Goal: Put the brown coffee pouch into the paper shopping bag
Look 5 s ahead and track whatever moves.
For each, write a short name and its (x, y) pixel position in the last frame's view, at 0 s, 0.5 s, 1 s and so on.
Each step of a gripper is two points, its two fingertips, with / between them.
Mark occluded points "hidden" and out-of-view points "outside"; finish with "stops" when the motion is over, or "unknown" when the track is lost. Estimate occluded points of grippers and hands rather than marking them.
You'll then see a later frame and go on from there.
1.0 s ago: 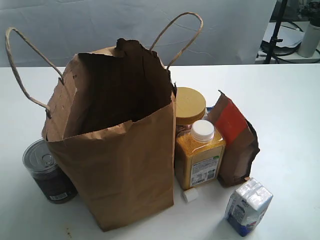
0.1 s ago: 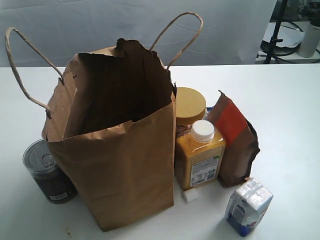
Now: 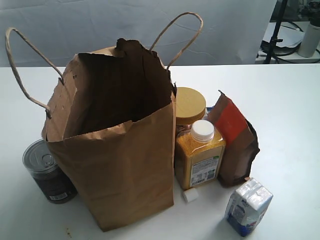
brown coffee pouch with red label: (233, 140) (233, 140) (233, 140) (233, 140) (250, 98) (266, 55) (262, 17) (216, 11) (158, 29) (126, 83) (130, 157)
robot's right gripper: outside (306, 78)/(306, 78) (241, 94)/(254, 91) (226, 134)/(249, 127) (239, 132)/(244, 131) (264, 76)/(270, 74) outside outside outside (135, 4)/(140, 4) outside

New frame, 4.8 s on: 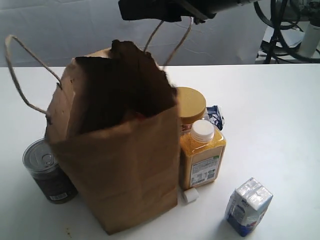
brown coffee pouch with red label: (129, 152) (131, 164) stops
brown paper shopping bag: (116, 136) (116, 143) stops
robot's right gripper: (121, 9)/(146, 9) outside outside (263, 75)/(263, 75) outside outside outside outside outside stops

